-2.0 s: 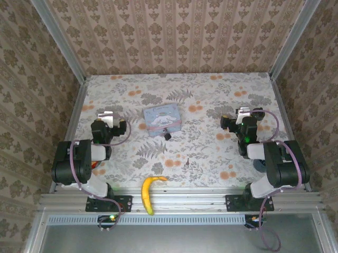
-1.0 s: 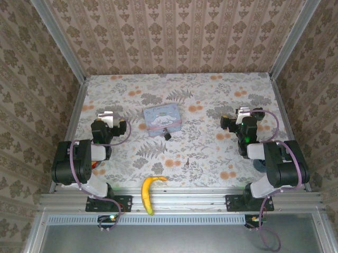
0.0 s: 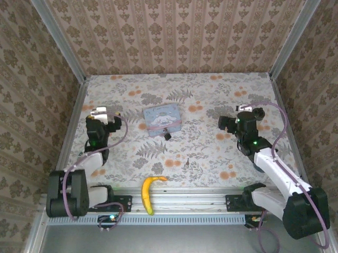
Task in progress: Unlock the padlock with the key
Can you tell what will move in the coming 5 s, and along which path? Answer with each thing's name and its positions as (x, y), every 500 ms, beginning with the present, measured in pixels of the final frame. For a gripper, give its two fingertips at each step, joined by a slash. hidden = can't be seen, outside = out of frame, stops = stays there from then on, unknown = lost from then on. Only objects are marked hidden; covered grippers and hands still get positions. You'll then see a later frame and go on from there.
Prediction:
robot's left gripper: (96, 114)/(116, 113) (106, 118)/(125, 116) (106, 129)/(124, 125) stops
robot's right gripper: (224, 117)/(243, 119) (211, 142)/(224, 144) (199, 155)/(207, 157) (189, 160)/(193, 161) (187, 162)/(191, 163) (186, 162)/(189, 163) (186, 162)/(187, 162) (203, 153)/(204, 153) (221, 151)/(222, 151) (209, 153)/(209, 152) (200, 159)/(201, 158)

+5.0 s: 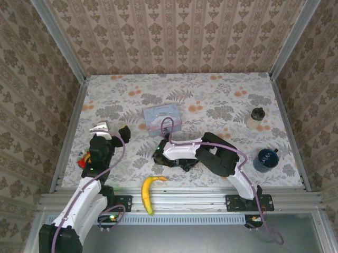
robot's left gripper: (107, 129)/(124, 125) (106, 129)/(123, 125) (106, 130)/(123, 126) (113, 127)/(131, 125) (116, 126)/(134, 125) (116, 126)/(134, 125) (117, 126)/(134, 125) (117, 126)/(134, 125) (117, 125)/(134, 123) (136, 129)/(150, 128) (158, 131)/(168, 132)
robot's right gripper: (201, 159)/(201, 158) (195, 163)/(197, 161) (187, 162)/(191, 158) (197, 163)/(204, 162) (195, 163)/(201, 163) (195, 162)/(201, 163) (198, 163)/(203, 164) (199, 163)/(202, 164) (200, 162)/(201, 163) (196, 157)/(197, 157) (186, 147)/(186, 147)

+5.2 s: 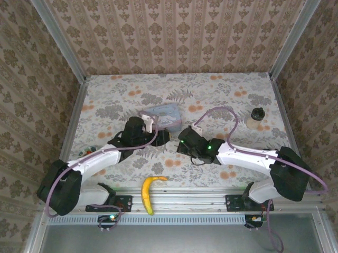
robot's left gripper: (163, 134)/(170, 135) (171, 139)/(175, 140) (174, 139)/(177, 140) (174, 140)/(177, 141) (174, 142)/(176, 142) (177, 141)/(177, 141) (173, 141)/(173, 141) (169, 138)/(169, 138) (172, 141)/(172, 141) stops
robot's right gripper: (182, 145)/(183, 145) (181, 141)/(181, 142) (181, 141)/(181, 141) (181, 141)/(181, 141) (181, 141)/(182, 141) (181, 140)/(182, 140) (179, 136)/(183, 138) (180, 135)/(186, 135) (185, 141)/(188, 138) (178, 144)/(180, 141) (177, 145)/(178, 142)

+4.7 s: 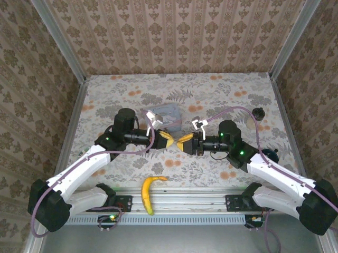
small metal key: (174, 140) (174, 140) (174, 139) (175, 139) (190, 136) (198, 138) (201, 141) stops
robot's left gripper: (173, 141)/(173, 141) (174, 140)/(174, 140) (173, 140)/(173, 140) (172, 134)/(173, 139) (147, 120)/(160, 125) (149, 137)/(166, 138) (154, 142)/(172, 142) (154, 140)/(171, 139) (151, 140)/(167, 138) (143, 141)/(159, 139) (148, 142)/(164, 141)
robot's right gripper: (177, 144)/(179, 141) (176, 145)/(178, 142) (176, 143)/(176, 142) (177, 141)/(177, 141) (191, 135)/(191, 135) (201, 142)/(202, 142) (203, 143)/(204, 143) stops

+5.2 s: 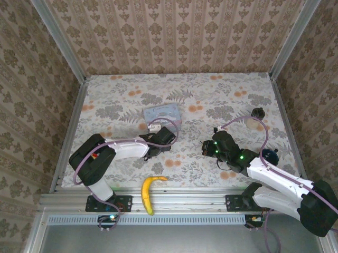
robot's left gripper: (148, 142)/(165, 141) (150, 141)/(166, 140) (151, 140)/(166, 139) (151, 140)/(166, 139) (152, 139)/(167, 138) (152, 139)/(168, 138) (154, 137)/(169, 135) (156, 136)/(169, 135) (155, 128)/(167, 127) (158, 128)/(167, 128) (160, 127)/(169, 128)

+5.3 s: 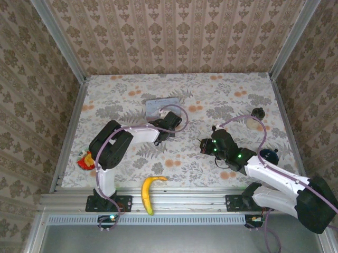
small metal key: (200, 141) (199, 141) (200, 142) (201, 143) (202, 144) (201, 144) (194, 147) (188, 150) (186, 147) stops
light blue tin box: (163, 112) (163, 112) (165, 114) (168, 118) (168, 119) (169, 120) (172, 121) (174, 122) stops
robot's left gripper: (161, 127)/(170, 127) (163, 125)/(167, 126) (165, 127)/(169, 128) (170, 137)/(175, 137) (169, 137)/(174, 136) (169, 136)/(174, 136) (172, 137)/(177, 137) (176, 140)/(181, 139) (179, 140)/(183, 138) (181, 139)/(185, 136) (177, 136)/(180, 133)
robot's right gripper: (202, 143)/(202, 143) (201, 143)/(201, 143) (201, 143)/(202, 143) (204, 146)/(204, 146) (204, 146)/(204, 146) (204, 146)/(204, 146) (203, 153)/(203, 153) (191, 151)/(191, 151) (187, 148)/(187, 148) stops

